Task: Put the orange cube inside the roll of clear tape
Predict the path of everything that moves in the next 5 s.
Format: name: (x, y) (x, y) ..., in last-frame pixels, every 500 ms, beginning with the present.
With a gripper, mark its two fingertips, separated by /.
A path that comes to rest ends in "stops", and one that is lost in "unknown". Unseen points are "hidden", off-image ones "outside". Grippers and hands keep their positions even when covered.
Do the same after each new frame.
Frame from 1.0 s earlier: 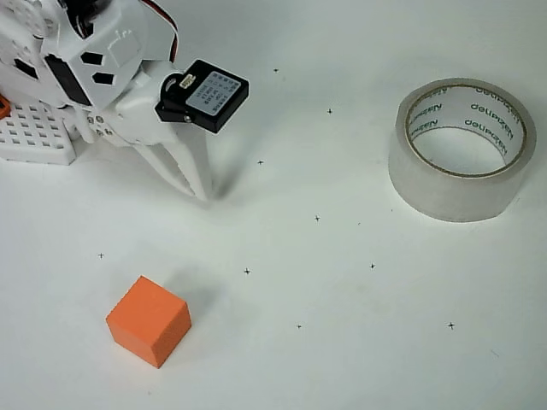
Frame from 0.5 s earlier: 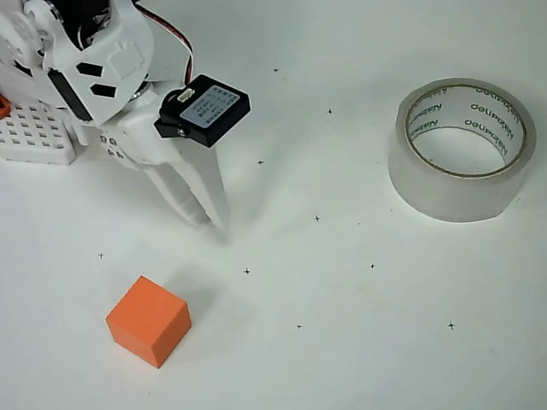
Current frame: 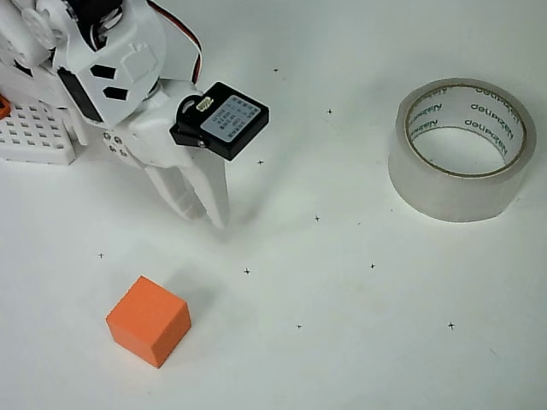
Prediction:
orange cube: (149, 321) (149, 321) (149, 321) (149, 321) (149, 321) (148, 321) (148, 321) (150, 321) (160, 321) (169, 321) (204, 304)
white robot gripper: (193, 220)/(222, 228) (150, 207)/(201, 225) (140, 227)/(202, 251) (130, 248)/(203, 278) (120, 268)/(204, 305) (116, 282)/(198, 319) (112, 295)/(192, 332) (112, 306)/(189, 342) (123, 305)/(196, 338) (134, 304)/(203, 333) (169, 291)/(237, 313)

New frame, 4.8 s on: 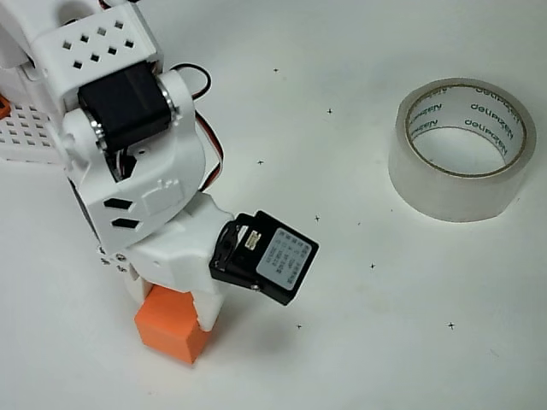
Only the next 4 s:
orange cube: (175, 321) (247, 280) (321, 227) (386, 162) (433, 115) (458, 102) (459, 120) (449, 144) (446, 149)
white robot gripper: (141, 304)/(207, 331) (212, 270)/(281, 286) (285, 225)/(356, 230) (350, 166)/(421, 160) (398, 124)/(468, 109) (425, 114)/(491, 94) (427, 117)/(495, 98) (411, 121)/(499, 98) (405, 124)/(504, 98)

